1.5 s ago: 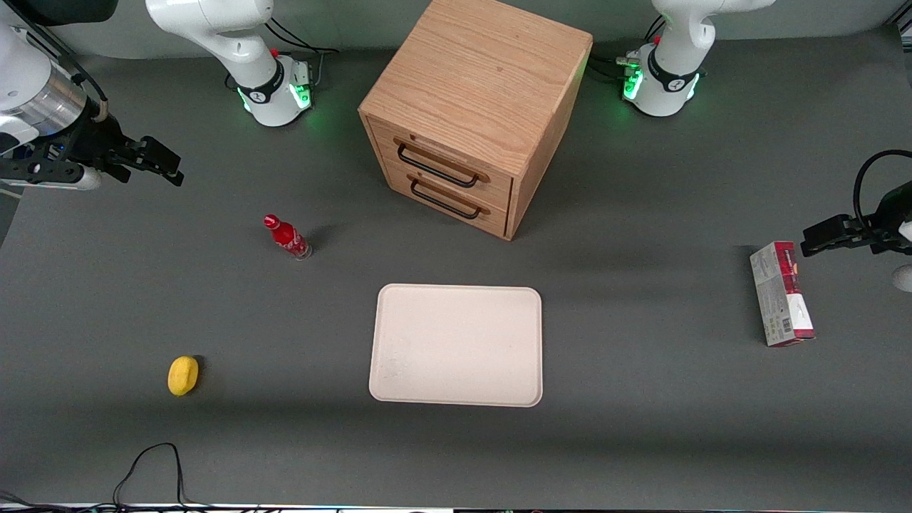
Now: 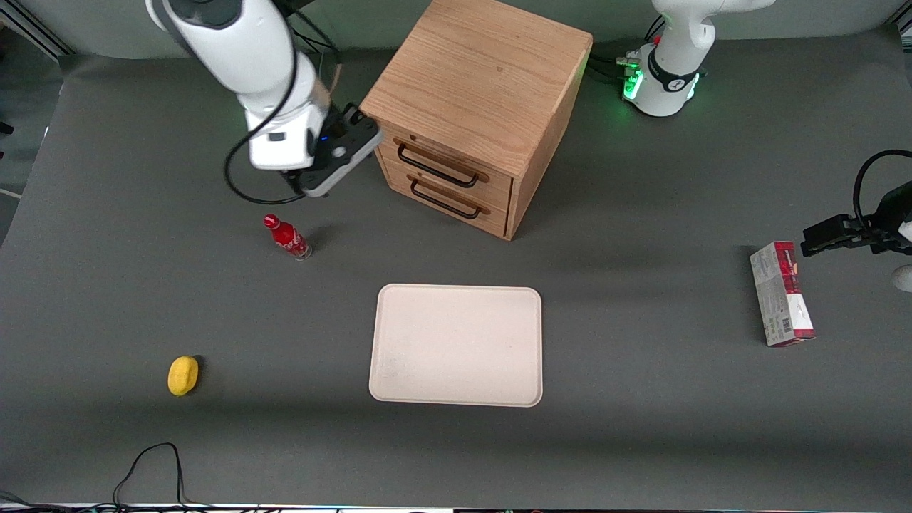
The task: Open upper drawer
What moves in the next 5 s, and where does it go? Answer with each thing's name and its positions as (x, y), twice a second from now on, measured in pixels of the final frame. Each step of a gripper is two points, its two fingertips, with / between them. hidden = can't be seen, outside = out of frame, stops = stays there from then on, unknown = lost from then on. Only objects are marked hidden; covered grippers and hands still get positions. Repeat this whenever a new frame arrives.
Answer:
wooden upper drawer with black handle: (466, 113) (466, 113) (466, 113) (466, 113) (456, 131) (426, 185) (415, 207) (410, 214) stops
left gripper: (375, 131)/(362, 115) (404, 146)/(389, 132) (432, 160)/(416, 149) (440, 171)/(432, 164) (428, 194)/(420, 187) (393, 252)/(385, 244) (372, 266)/(361, 256) (344, 285)/(332, 267) (276, 294)/(269, 271) (214, 228)/(209, 207) (184, 182)/(180, 164)

